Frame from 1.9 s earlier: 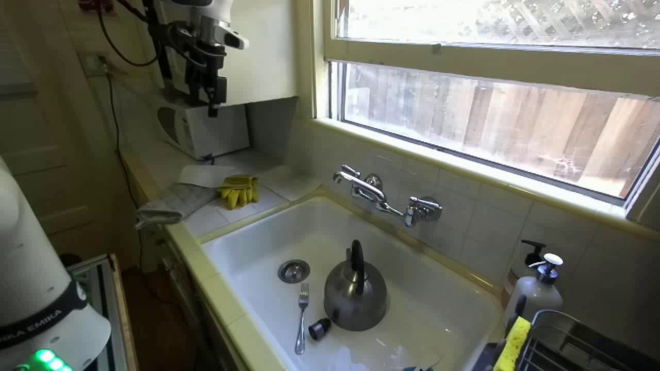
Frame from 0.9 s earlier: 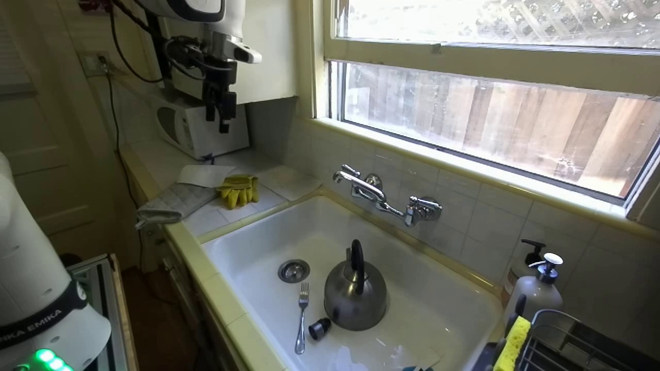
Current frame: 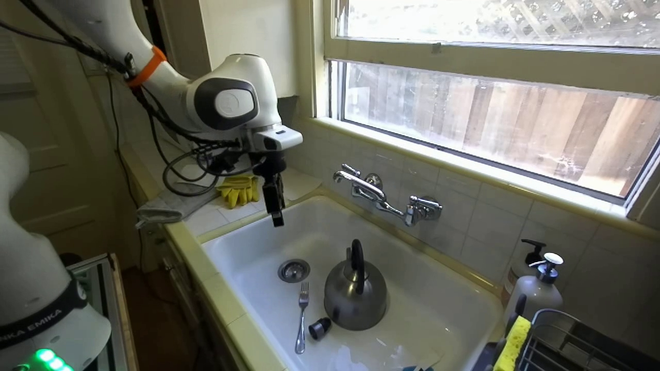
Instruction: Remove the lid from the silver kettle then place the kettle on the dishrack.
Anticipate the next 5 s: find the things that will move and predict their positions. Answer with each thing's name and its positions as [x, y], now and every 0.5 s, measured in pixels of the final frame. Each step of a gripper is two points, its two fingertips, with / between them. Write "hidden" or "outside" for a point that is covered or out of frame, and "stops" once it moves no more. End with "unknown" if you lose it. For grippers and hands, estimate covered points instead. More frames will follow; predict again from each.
gripper: [280, 225]/[281, 209] [285, 249]/[290, 231] [291, 244]/[299, 226] [308, 257]/[318, 235] [315, 263]/[324, 241] [315, 263]/[324, 241] [317, 262]/[326, 240] [331, 255]/[334, 233] [333, 262]/[333, 241] [341, 272]/[340, 251] [348, 277]/[348, 257]

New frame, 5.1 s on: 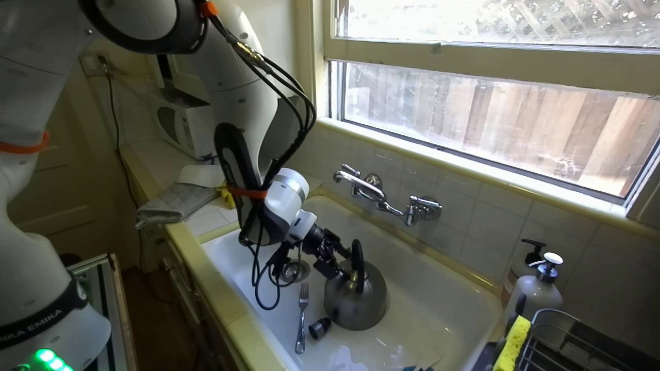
silver kettle lid: [355, 276] [355, 276] [355, 276] [355, 275] [354, 274] [351, 272] [341, 277] [329, 286] [321, 314] [322, 334] [322, 346]
gripper: [349, 277]/[349, 256] [353, 270]/[352, 251] [355, 269]/[355, 253] [359, 272]/[359, 261] [360, 264]/[360, 259] [356, 261]/[357, 257] [341, 266]/[341, 261] [328, 270]/[328, 265] [329, 304]/[329, 299] [328, 328]/[327, 322] [328, 340]/[327, 334]

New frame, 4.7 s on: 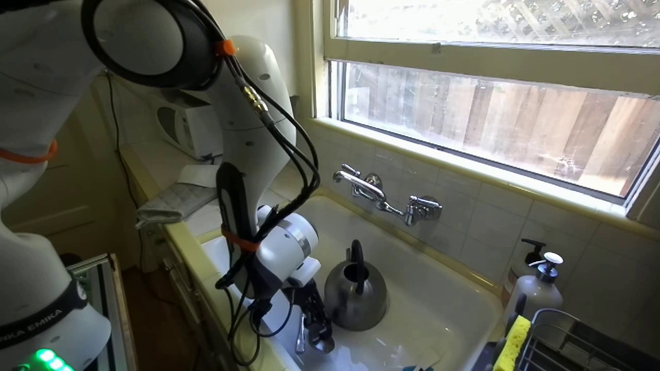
silver kettle lid: [323, 342] [321, 349] [319, 356] stops
gripper: [329, 334]/[328, 328] [328, 343]/[326, 332] [331, 340]/[327, 317] [344, 307]/[336, 286] [352, 290]/[342, 271] [356, 281]/[342, 264] [369, 247]/[348, 235] [369, 254]/[345, 245] [372, 261]/[349, 254] [371, 257]/[348, 251] [368, 259]/[359, 257]

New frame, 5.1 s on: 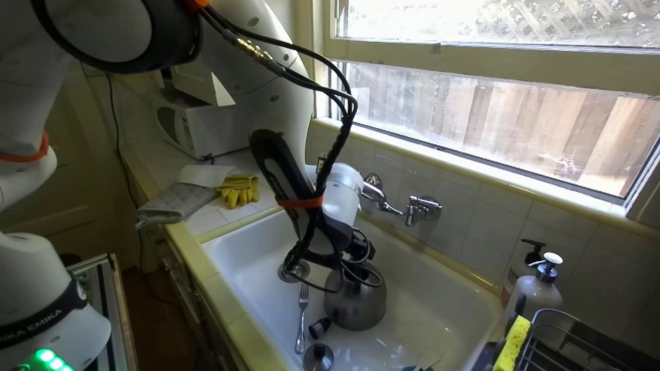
silver kettle: [355, 292] [355, 294] [358, 300] [363, 298] [368, 299] [364, 313] [368, 320] [373, 321] [378, 307] [387, 286] [391, 269]
gripper: [367, 260]/[359, 258] [364, 265]/[364, 265] [366, 273]/[366, 273] [370, 269]/[370, 269] [376, 262]/[376, 262] [375, 274]/[375, 274] [377, 279]/[377, 279] [382, 278]/[382, 278] [392, 262]/[392, 261] [400, 237]/[400, 236] [412, 215]/[412, 215]

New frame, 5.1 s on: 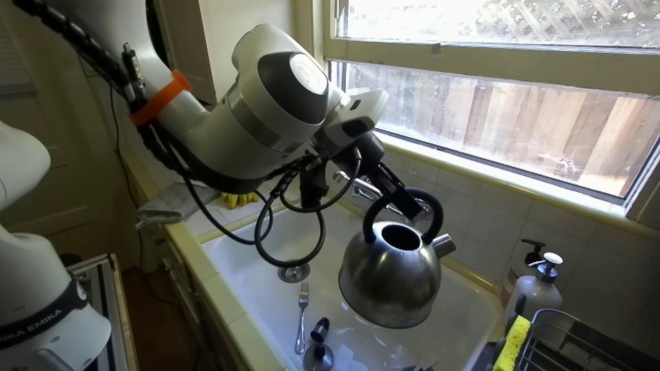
silver kettle: [392, 267] [419, 251] [443, 246] [485, 252] [513, 285] [538, 318] [558, 347] [563, 356] [576, 357] [585, 359] [588, 361]
gripper: [415, 212]/[415, 212] [440, 189]/[440, 189] [486, 166]/[486, 166] [527, 164]/[527, 164] [564, 204]/[563, 204] [612, 241]/[611, 241] [653, 303]/[652, 302] outside outside outside outside

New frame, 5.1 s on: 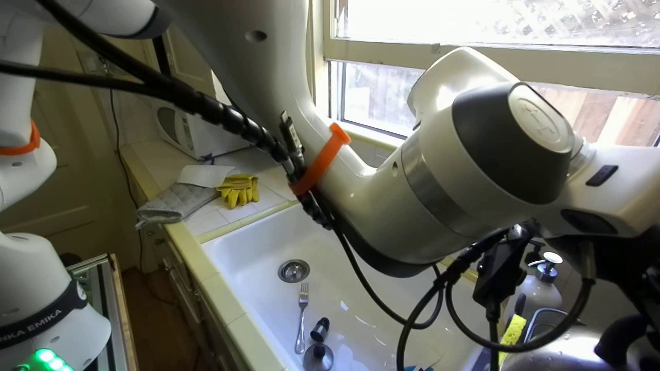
silver kettle: [588, 362] [589, 364] [590, 365] [591, 366] [593, 365] [596, 362] [598, 357] [600, 354] [599, 350] [597, 346] [595, 343]
gripper: outside outside outside outside outside outside [657, 343]/[657, 343] [643, 342]/[643, 342] [634, 347]/[619, 321] [633, 347]/[602, 297] [627, 332]/[593, 285]

